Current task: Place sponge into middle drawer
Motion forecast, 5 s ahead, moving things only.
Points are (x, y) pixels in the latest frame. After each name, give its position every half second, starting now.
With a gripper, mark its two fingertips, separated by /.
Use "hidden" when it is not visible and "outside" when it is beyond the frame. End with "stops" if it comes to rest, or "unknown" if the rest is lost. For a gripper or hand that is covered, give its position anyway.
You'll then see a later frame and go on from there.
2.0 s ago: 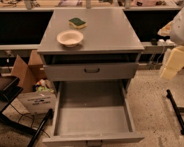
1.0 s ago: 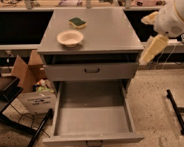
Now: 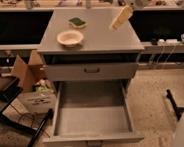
robot gripper: (112, 29)/(114, 1) (103, 29)/(110, 2) (89, 30)/(99, 5) (83, 30)/(93, 11) (77, 31)/(87, 16) (75, 30)/(84, 17) (72, 28)/(82, 17) (71, 28)/(81, 17) (70, 28)/(79, 18) (70, 28)/(78, 20) (73, 27)/(78, 20)

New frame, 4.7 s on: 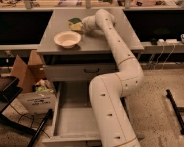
green and yellow sponge: (76, 23) (77, 22) (78, 22) (83, 19) (94, 9) hidden hidden hidden (121, 40) (112, 70) (107, 77)
robot gripper: (71, 28)/(78, 20) (74, 26)/(78, 21) (75, 25)/(79, 21) (80, 22)/(84, 18) (93, 13)/(96, 7) outside outside outside (119, 47)/(123, 41) (112, 76)/(115, 71) (107, 82)/(110, 77)

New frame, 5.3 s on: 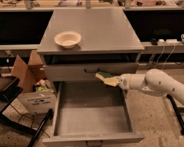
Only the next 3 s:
green and yellow sponge: (104, 77) (104, 85) (105, 104) (103, 115) (103, 117) (100, 119) (99, 120)
robot gripper: (104, 81)/(107, 76) (103, 88)/(106, 84) (105, 107)/(107, 103) (102, 119)/(105, 114) (101, 123)/(105, 117) (99, 123)/(104, 117) (98, 124)/(104, 116)

